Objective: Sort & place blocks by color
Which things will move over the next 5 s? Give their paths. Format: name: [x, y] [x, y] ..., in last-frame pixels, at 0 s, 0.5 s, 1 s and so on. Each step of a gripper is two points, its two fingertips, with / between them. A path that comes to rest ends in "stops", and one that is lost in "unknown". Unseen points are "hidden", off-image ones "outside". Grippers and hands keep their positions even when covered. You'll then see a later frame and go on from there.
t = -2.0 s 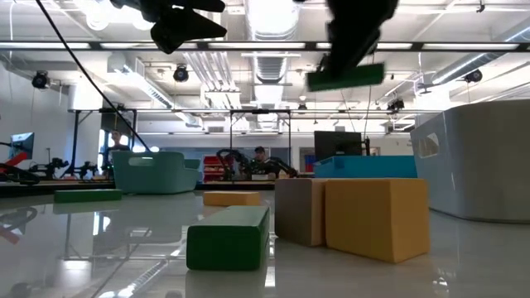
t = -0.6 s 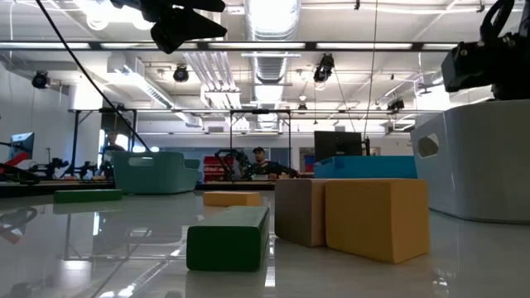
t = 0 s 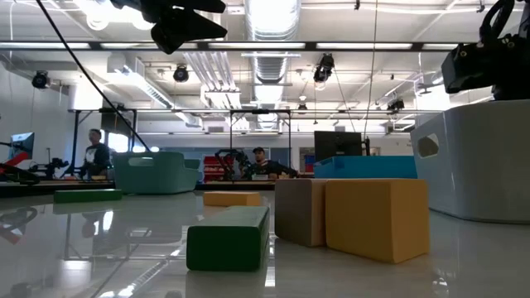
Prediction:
flat yellow block: [232, 199] [232, 199] [232, 199] [232, 199] [232, 199] [232, 199] [232, 199] [224, 181] [197, 137] [169, 131] hidden
robot's left gripper: [224, 30]/[223, 9] [224, 31]/[223, 10] [226, 51]/[220, 30] [236, 134]/[229, 129] [236, 164]/[229, 162] [241, 188]/[232, 190] [239, 200]/[232, 203] [235, 188]/[231, 189] [202, 128]/[200, 127] [168, 127]/[168, 129] [152, 153]/[154, 155]
robot's right gripper: outside/[528, 185] [520, 118]/[499, 131] [440, 33]/[429, 44] outside outside outside outside outside/[421, 1] outside/[414, 5] stops

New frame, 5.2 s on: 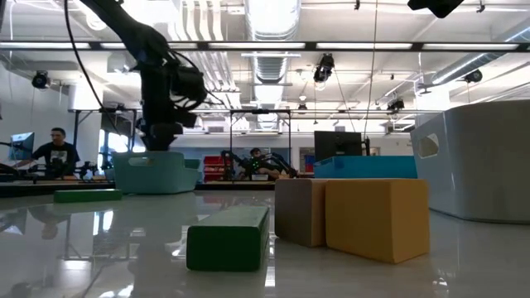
green rectangular block: [88, 195] [88, 195] [88, 195] [88, 195] [88, 195] [88, 195] [92, 194] [94, 193] [114, 168] [181, 100] [247, 32]
robot's left gripper: [156, 163]/[159, 165] [158, 171]/[161, 174] [161, 166]/[164, 168] [184, 113]/[189, 112] [179, 94]/[181, 86] [93, 168]/[100, 167] [82, 185]/[87, 186] [88, 196]/[93, 199] [88, 198]/[90, 199] [186, 131]/[188, 129] [256, 25]/[257, 18]
robot's right gripper: outside/[414, 5] outside/[414, 5] outside/[414, 5] outside/[408, 10] outside/[407, 19] outside/[406, 20] outside/[404, 17] outside/[404, 17] outside/[404, 18] outside/[381, 4] outside

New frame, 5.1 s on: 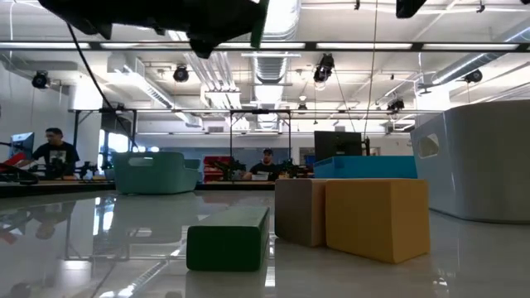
green rectangular block: [260, 18] [307, 4] [344, 2] [354, 2] [354, 2] [373, 9] [411, 53] hidden hidden hidden hidden
robot's left gripper: [263, 20]/[264, 13] outside outside outside outside [313, 9]/outside [259, 15]/[265, 1] [223, 12]/[230, 4] [223, 20]/[230, 13] [229, 48]/[236, 38] [232, 58]/[237, 44]
robot's right gripper: outside outside outside outside outside outside [435, 59]/[432, 68] outside outside [526, 128]/[509, 138] [402, 67]/[394, 78]

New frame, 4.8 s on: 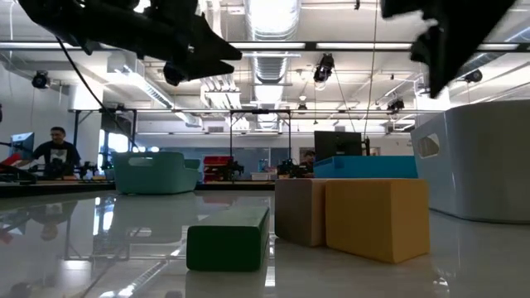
brown block: [321, 210] [321, 210] [321, 210] [321, 210] [321, 210] [314, 210] [314, 163] [312, 110] [346, 129] hidden hidden
robot's left gripper: [232, 66]/[239, 54] [231, 42]/[235, 24] [230, 34]/[232, 11] [228, 26]/outside [228, 25]/outside [228, 25]/outside [228, 25]/outside [229, 23]/outside [229, 21]/outside stops
robot's right gripper: [443, 85]/[434, 97] [364, 75]/[349, 85] [388, 132]/[339, 142] [398, 182]/[342, 187] [380, 185]/[330, 189] [361, 189]/[337, 191] [351, 149]/[331, 155] [333, 97]/[326, 101] [354, 114]/[356, 115] [375, 153]/[381, 153] [370, 165]/[376, 165]

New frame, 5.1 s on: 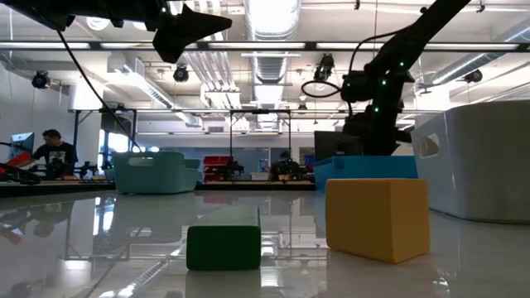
robot's left gripper: [229, 19]/outside [229, 19]/outside [227, 50]/[232, 25] [189, 118]/[201, 100] [121, 139]/[135, 122] outside outside outside outside outside outside
robot's right gripper: [369, 167]/[376, 167] [366, 166]/[375, 166] [354, 130]/[361, 132] [342, 82]/[347, 87] [344, 60]/[348, 64] [346, 60]/[350, 64] [336, 48]/[339, 53] [336, 49]/[339, 53] [338, 53]/[341, 57] stops

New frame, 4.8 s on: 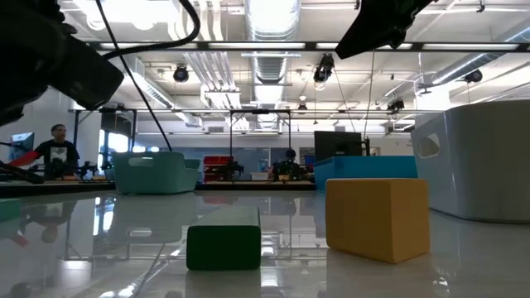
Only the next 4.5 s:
green rectangular block: [5, 210] [5, 210] [5, 210] [17, 211] [22, 211] [22, 211] [20, 211] [18, 212] [16, 212] [36, 196]
robot's left gripper: outside outside outside [5, 205]/[5, 205] [10, 176]/[10, 176] [6, 190]/[17, 187] outside outside outside [7, 206]/[8, 207]
robot's right gripper: [338, 53]/[341, 57] [338, 53]/[341, 57] [341, 59]/[343, 62] [341, 60]/[343, 63] [341, 60]/[343, 63] [343, 62]/[344, 65] stops

